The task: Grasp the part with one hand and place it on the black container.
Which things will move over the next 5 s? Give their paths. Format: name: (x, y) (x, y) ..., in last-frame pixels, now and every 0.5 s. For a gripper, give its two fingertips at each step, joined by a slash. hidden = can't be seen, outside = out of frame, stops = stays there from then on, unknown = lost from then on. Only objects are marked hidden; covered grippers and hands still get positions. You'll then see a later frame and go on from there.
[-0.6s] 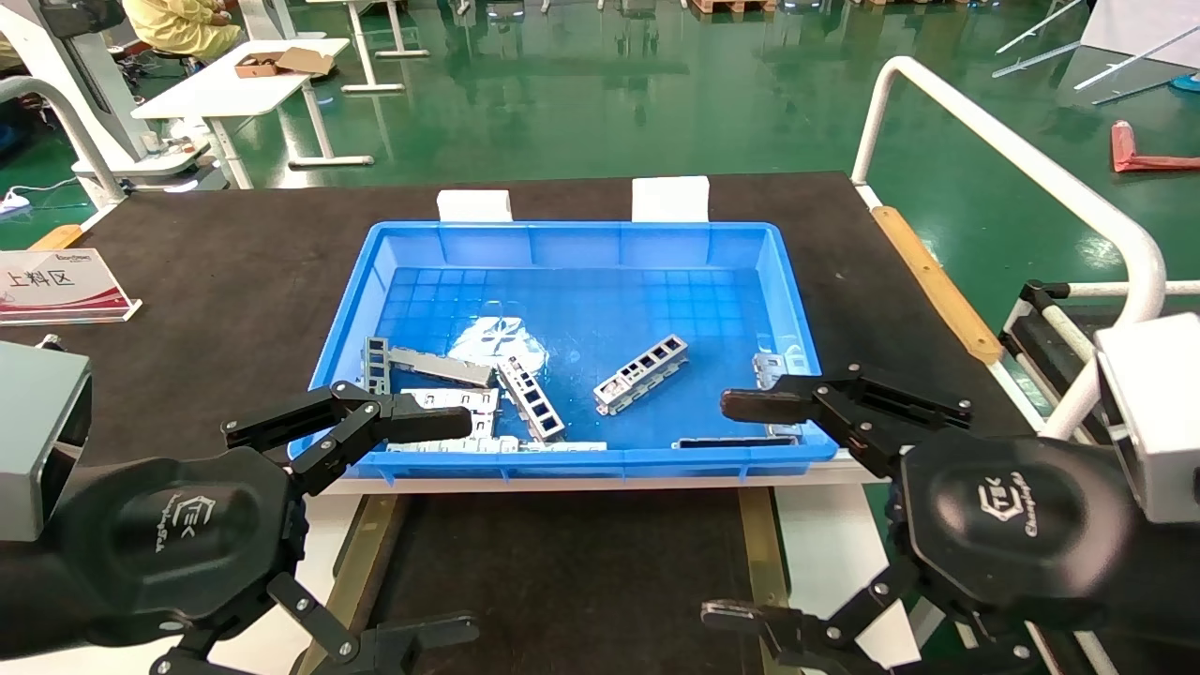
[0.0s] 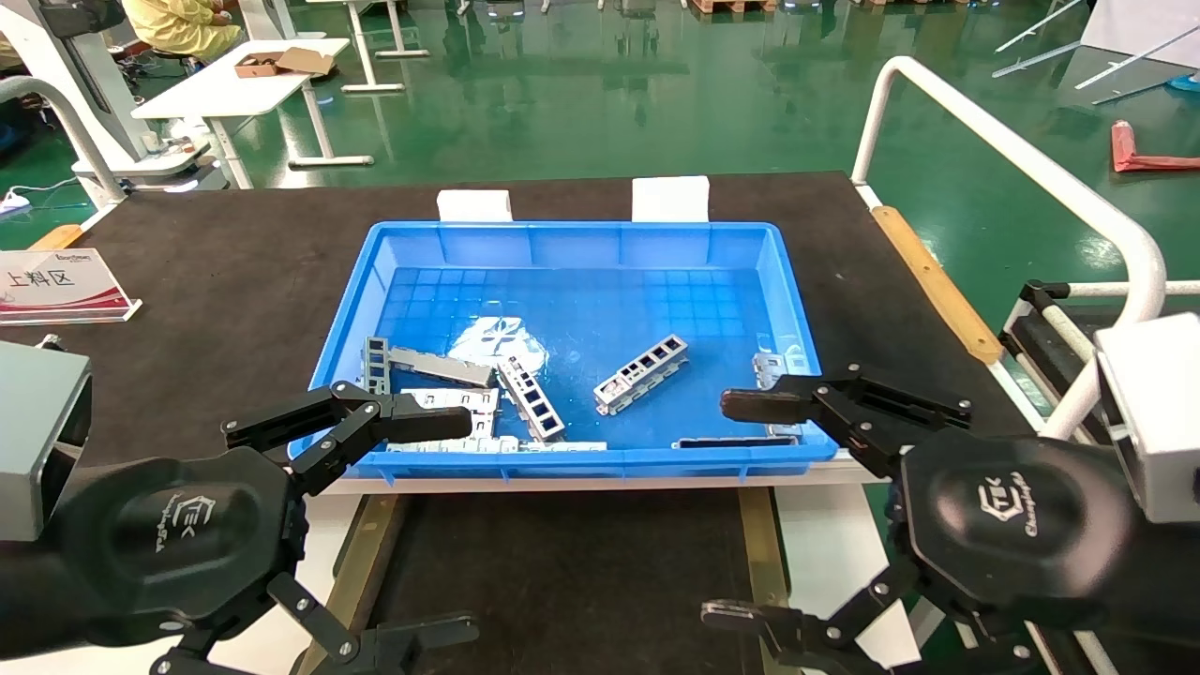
robot's left gripper: (464, 586)/(460, 433) (464, 586)/(460, 433) (482, 576)/(473, 432) (526, 521)/(507, 409) (582, 438)/(555, 354) (638, 373)/(607, 303) (656, 382)/(627, 316) (652, 385)/(621, 323) (645, 397)/(613, 338) (635, 400)/(607, 352) (631, 391)/(615, 366)
robot's right gripper: (774, 589)/(777, 431) (774, 588)/(777, 431) (774, 588)/(777, 431) (774, 588)/(777, 431) (774, 588)/(777, 431) (774, 588)/(777, 431) (774, 588)/(777, 431) (774, 588)/(777, 431) (774, 588)/(777, 432) (766, 577)/(770, 438) (750, 544)/(754, 460)

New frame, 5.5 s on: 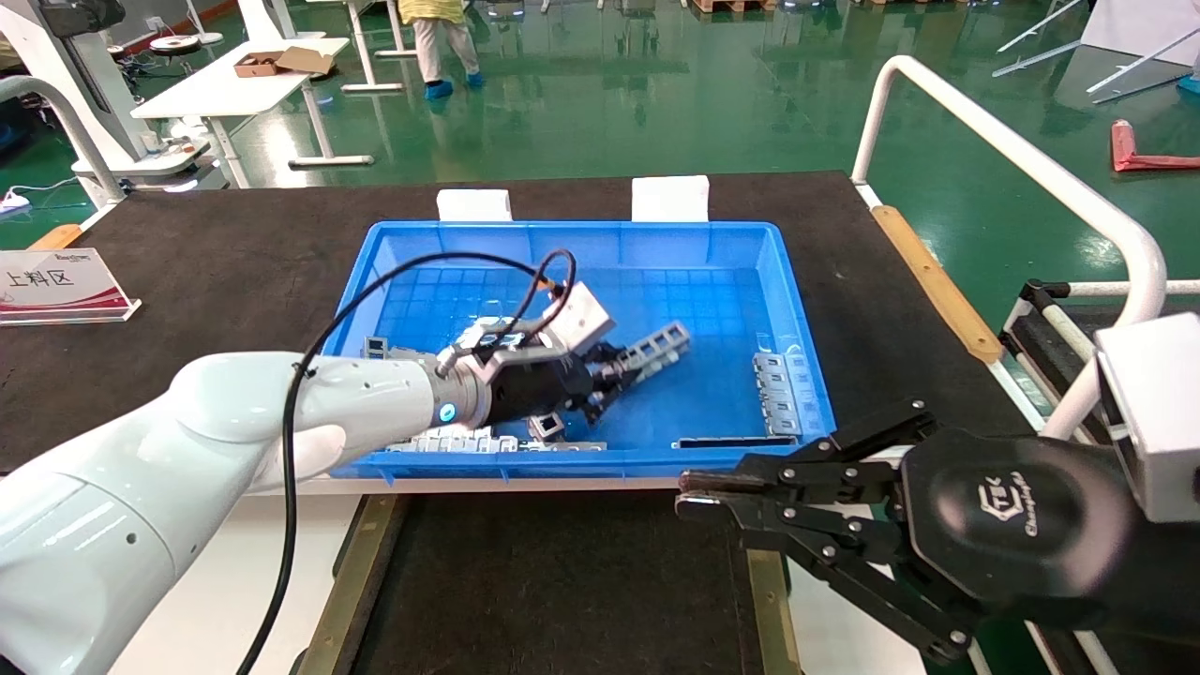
gray slotted metal part: (641, 360) (651, 315) (666, 394) (648, 510) (614, 607) (607, 584) (606, 556) (601, 547) (597, 553) stops
robot's left gripper: (623, 365)/(615, 354) (626, 334)/(619, 322) (656, 393)/(651, 377) (594, 563)/(592, 543) (575, 639)/(569, 622) (587, 600)/(577, 591) (593, 566)/(582, 562) (591, 557)/(580, 556) (586, 561)/(575, 563) (588, 561)/(572, 561) (597, 593)/(564, 578)
robot's right gripper: (743, 512)/(745, 486) (743, 503)/(743, 495) (743, 503)/(743, 495) (743, 503)/(743, 495) (743, 503)/(743, 495) (743, 503)/(743, 495) (743, 503)/(743, 495) (743, 503)/(743, 495) (743, 503)/(743, 495) (743, 511)/(745, 487) (750, 543)/(753, 461)

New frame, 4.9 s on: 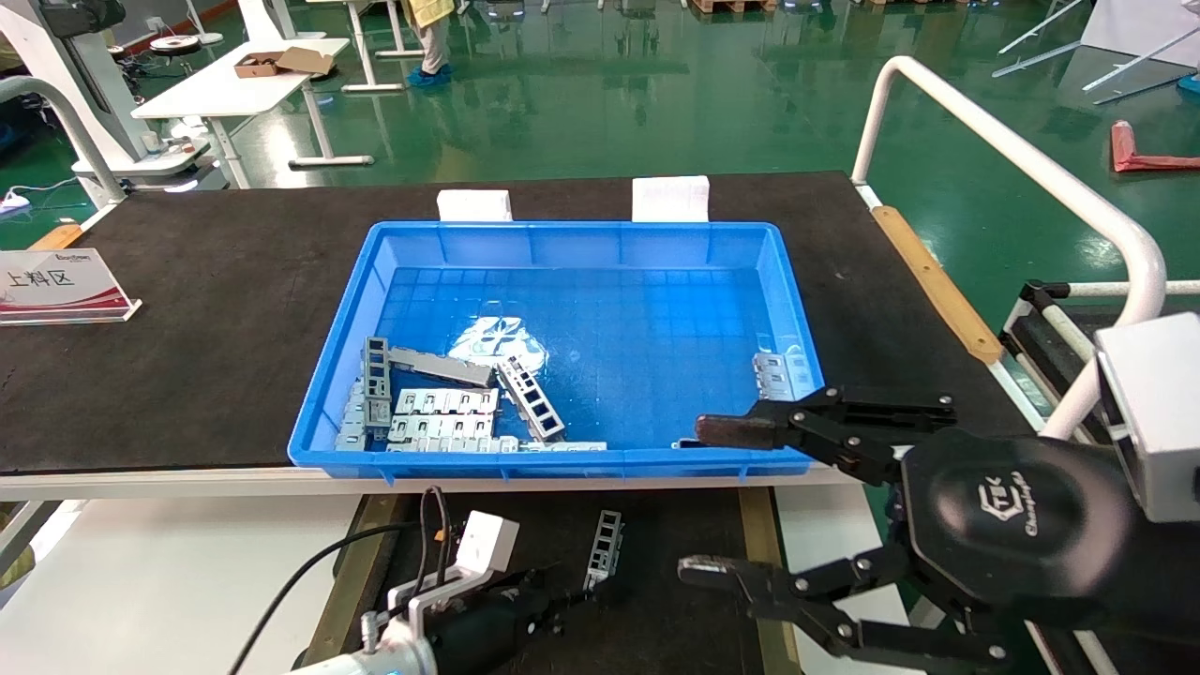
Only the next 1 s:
robot's left gripper: (595, 582)/(566, 572) (598, 640)/(556, 598) (590, 665)/(547, 604)
robot's right gripper: (747, 534)/(750, 467) (763, 571)/(767, 442) (773, 587)/(776, 432)

